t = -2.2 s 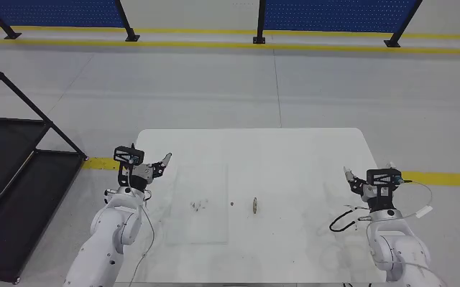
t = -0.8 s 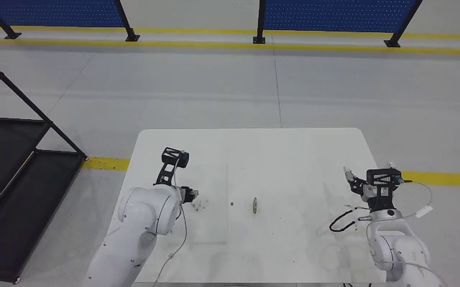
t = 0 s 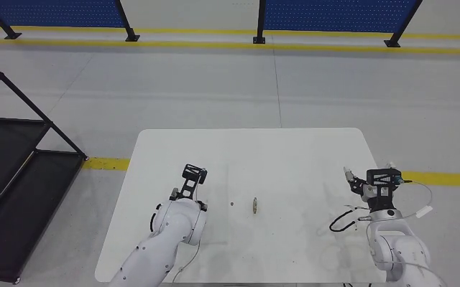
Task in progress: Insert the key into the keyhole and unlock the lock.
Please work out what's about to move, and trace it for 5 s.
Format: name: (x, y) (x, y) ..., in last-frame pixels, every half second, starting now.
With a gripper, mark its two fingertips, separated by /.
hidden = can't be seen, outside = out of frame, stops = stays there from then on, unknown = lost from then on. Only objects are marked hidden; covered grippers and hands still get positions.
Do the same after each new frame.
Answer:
small silver key: hidden hidden hidden hidden hidden hidden (188, 199) (192, 192) (178, 184) (169, 178) (168, 177)
robot's left gripper: (171, 194)/(210, 208) (180, 199)/(202, 207) (187, 202)/(198, 206) (194, 204)/(195, 204) (194, 202)/(194, 202) (188, 207)/(188, 207) (192, 195)/(192, 195) (192, 190)/(192, 190) (175, 184)/(175, 184) (168, 176)/(167, 176) (168, 176)/(167, 176)

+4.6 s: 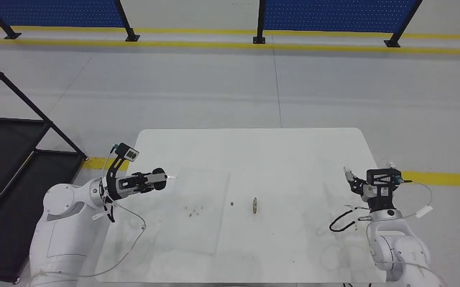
robot's right gripper: (342, 168)/(391, 165) (342, 168)/(391, 165) (291, 179)/(334, 162) (261, 200)/(300, 184) (252, 198)/(292, 184) (251, 196)/(292, 181) (238, 205)/(277, 188) (232, 210)/(270, 195) (237, 210)/(266, 201) (243, 209)/(262, 203) (250, 207)/(257, 205)

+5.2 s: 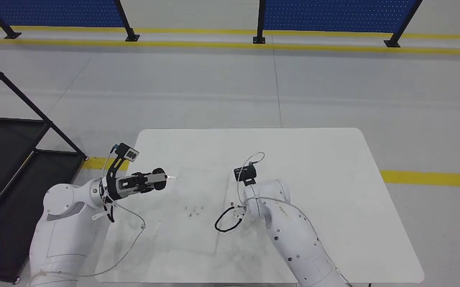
small silver key: (168, 177) (168, 177) (168, 177) (168, 177) (168, 177) (168, 177) (189, 183) (213, 190) (217, 189) (224, 189) (227, 189)
brass padlock: hidden hidden (259, 182) (259, 184) (259, 182) (259, 188) (259, 188) (259, 189) (259, 189) (257, 190) (253, 192)
robot's left gripper: (168, 176)/(167, 176) (168, 176)/(167, 176) (168, 176)/(167, 176) (168, 176)/(167, 176) (168, 176)/(167, 176) (168, 176)/(167, 176) (178, 178)/(178, 178) (212, 188)/(212, 188) (215, 187)/(215, 187) (223, 187)/(223, 187) (226, 187)/(226, 187)
robot's right gripper: (253, 205)/(254, 205) (255, 193)/(255, 193) (251, 184)/(251, 184) (254, 183)/(254, 183) (254, 181)/(254, 181) (255, 186)/(255, 186) (254, 187)/(254, 187) (254, 187)/(254, 187) (254, 187)/(254, 187) (253, 188)/(253, 188) (248, 190)/(248, 190)

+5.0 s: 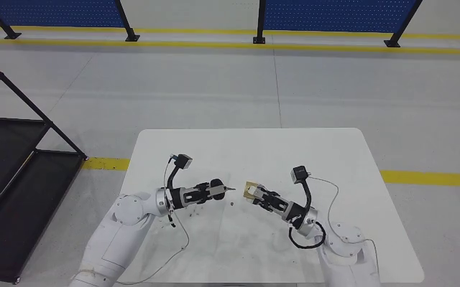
small silver key: (227, 189) (229, 188) (229, 189) (228, 188) (229, 187) (236, 189) (239, 188) (241, 188) (242, 190) (239, 195) (229, 198)
robot's left gripper: (226, 187)/(226, 187) (227, 187)/(227, 187) (227, 188)/(227, 188) (226, 187)/(226, 187) (227, 185)/(227, 185) (235, 187)/(235, 187) (238, 187)/(238, 187) (240, 187)/(240, 187) (241, 193)/(241, 193) (239, 194)/(239, 194) (227, 199)/(227, 199)

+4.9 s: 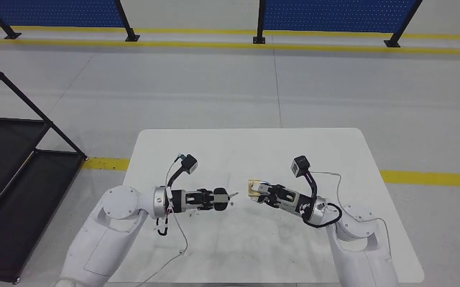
small silver key: (231, 196) (224, 204) (224, 201) (225, 199) (230, 195) (236, 194) (238, 193) (237, 191) (239, 191) stops
robot's left gripper: (230, 198)/(230, 198) (222, 206)/(222, 206) (222, 202)/(222, 202) (224, 202)/(224, 202) (228, 197)/(228, 197) (234, 196)/(234, 195) (236, 194)/(236, 194) (236, 192)/(236, 192) (237, 192)/(237, 192) (239, 190)/(239, 190) (239, 189)/(239, 189)

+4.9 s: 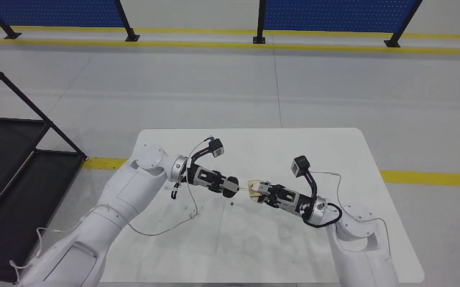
small silver key: (241, 189) (241, 188) (241, 188) (241, 184) (241, 179) stops
brass padlock: (257, 188) (257, 188) (257, 188) (259, 184) (261, 179) (262, 175) (260, 176) stops
robot's left gripper: (239, 189)/(239, 189) (240, 189)/(240, 188) (240, 188)/(240, 188) (238, 185)/(238, 185) (239, 178)/(239, 178) stops
robot's right gripper: (252, 187)/(252, 188) (252, 187)/(252, 188) (252, 187)/(252, 188) (253, 184)/(253, 184) (258, 175)/(258, 175) (256, 172)/(256, 173) (254, 173)/(254, 174) stops

